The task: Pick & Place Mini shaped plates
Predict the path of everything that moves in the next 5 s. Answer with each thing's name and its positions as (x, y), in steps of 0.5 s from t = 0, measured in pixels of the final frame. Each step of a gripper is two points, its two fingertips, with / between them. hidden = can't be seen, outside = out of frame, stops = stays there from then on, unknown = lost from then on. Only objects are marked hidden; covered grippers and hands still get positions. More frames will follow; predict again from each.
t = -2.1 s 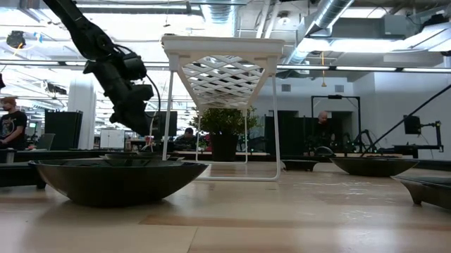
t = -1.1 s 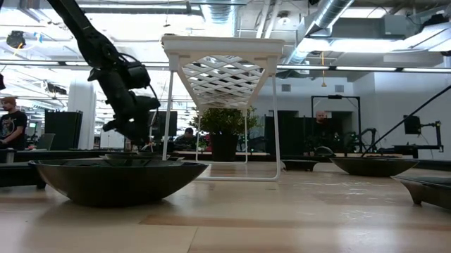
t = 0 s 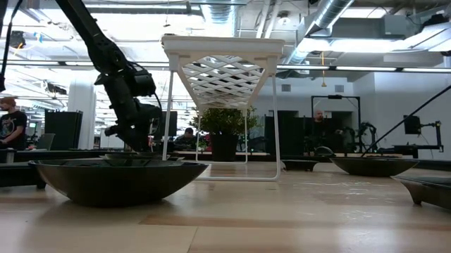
small black plate: hidden hidden (150, 157) (153, 124) (168, 81) (183, 38) (197, 38) (210, 66) (211, 70) stops
robot's left gripper: (140, 170)/(146, 169) (140, 170)/(143, 170) (143, 165)/(143, 165) (143, 131)/(143, 131) (144, 84)/(145, 84) (160, 59)/(160, 59) (182, 65)/(182, 65) (204, 82)/(204, 82) (202, 86)/(202, 86) (197, 79)/(200, 73) (171, 9)/(171, 2)
robot's right gripper: outside outside outside outside outside outside (266, 3)/(268, 10) outside outside (290, 1)/(291, 7) (344, 53)/(344, 58)

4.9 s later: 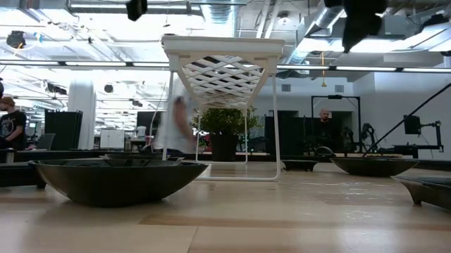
black oval dish: (374, 167) (374, 167) (374, 167) (374, 167) (373, 167) (375, 167) (370, 154) (341, 118) (311, 78) (271, 68) (238, 60)
robot's left gripper: (175, 19)/(176, 13) outside outside outside outside outside outside outside outside outside outside
robot's right gripper: (342, 48)/(343, 52) (365, 91)/(365, 97) (376, 131)/(382, 137) (382, 154)/(385, 156) (384, 162)/(386, 165) (387, 163)/(387, 163) (367, 144)/(367, 144) (342, 107)/(342, 107) (316, 70)/(316, 70) (280, 64)/(280, 64) (241, 56)/(241, 56)

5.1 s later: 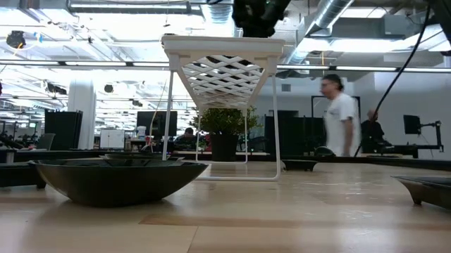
robot's left gripper: outside outside outside outside (144, 26)/(143, 19) (139, 67)/(138, 59) (108, 46)/(102, 36) (99, 46)/(89, 33) (60, 72)/(37, 51) (61, 142)/(35, 134) (114, 192)/(60, 215)
robot's right gripper: (238, 60)/(238, 60) (233, 53)/(233, 53) (231, 53)/(232, 54) (232, 51)/(233, 54) outside outside (325, 3)/(325, 6) (364, 15)/(363, 19) (418, 8)/(413, 13) (419, 31)/(415, 35) (388, 42)/(386, 44)

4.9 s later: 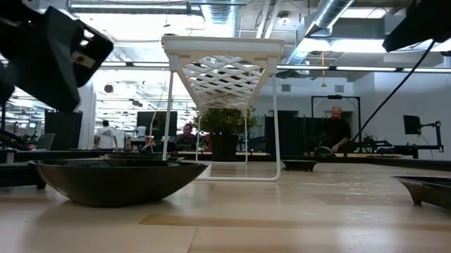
black teardrop dish: (117, 181) (117, 181) (117, 181) (117, 181) (117, 181) (116, 181) (112, 182) (112, 161) (122, 87) (142, 42) (163, 8)
robot's left gripper: (95, 188)/(42, 203) (112, 208)/(40, 242) (109, 244)/outside outside outside outside outside outside (105, 156)/(103, 156) outside outside
robot's right gripper: (393, 40)/(390, 43) (389, 43)/(387, 46) (391, 44)/(388, 46) (391, 45)/(389, 47) (391, 45)/(389, 47) (391, 45)/(389, 47) (391, 45)/(389, 47) (391, 45)/(388, 47) (394, 16)/(387, 21) outside outside

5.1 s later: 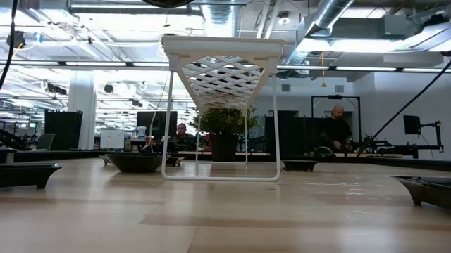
black teardrop dish: (168, 1) hidden hidden hidden (217, 17) (221, 37) (221, 52) (220, 55) (219, 57) (218, 60) (218, 62)
robot's left gripper: outside outside outside outside (213, 39)/(212, 39) (214, 64)/(213, 64) (213, 73)/(213, 73) (215, 75)/(214, 75) (216, 77)/(215, 77) stops
robot's right gripper: outside outside outside outside outside outside outside/(270, 1) outside/(271, 2) stops

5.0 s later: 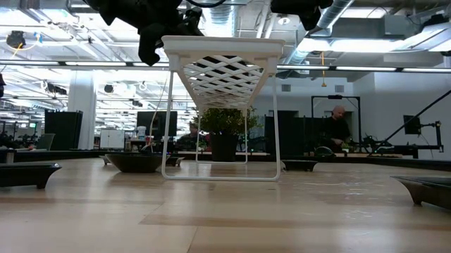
small black plate: (211, 72) (211, 72) (211, 72) (211, 72) (211, 72) (211, 72) (211, 72) (211, 72) (211, 72) (220, 72) (227, 72)
black oval dish: (227, 64) (227, 64) (227, 64) (227, 64) (227, 64) (227, 64) (227, 64) (227, 64) (227, 64) (237, 65) (245, 65)
black teardrop dish: (218, 62) (218, 62) (218, 62) (218, 62) (218, 62) (218, 62) (218, 62) (218, 62) (218, 62) (228, 63) (235, 63)
white lattice rack: (223, 105) (223, 105) (223, 105) (223, 105) (223, 105) (223, 105) (223, 105) (223, 105) (223, 105) (235, 106) (245, 106)
robot's left gripper: (216, 77)/(214, 79) (217, 75)/(214, 80) (195, 50)/(194, 53) (156, 83)/(155, 81) (143, 109)/(145, 107) (142, 114)/(143, 111) (136, 128)/(135, 126) (133, 121)/(130, 121) (134, 124)/(122, 126) (132, 165)/(114, 171) (123, 171)/(105, 177)
robot's right gripper: (273, 3)/(272, 6) (273, 3)/(272, 6) (274, 6)/(274, 9) (272, 16)/(272, 19) (273, 29)/(273, 31) (273, 29)/(274, 31) (266, 53)/(266, 55) (274, 41)/(273, 44) (292, 47)/(291, 50) (299, 56)/(298, 58) (301, 59)/(300, 61)

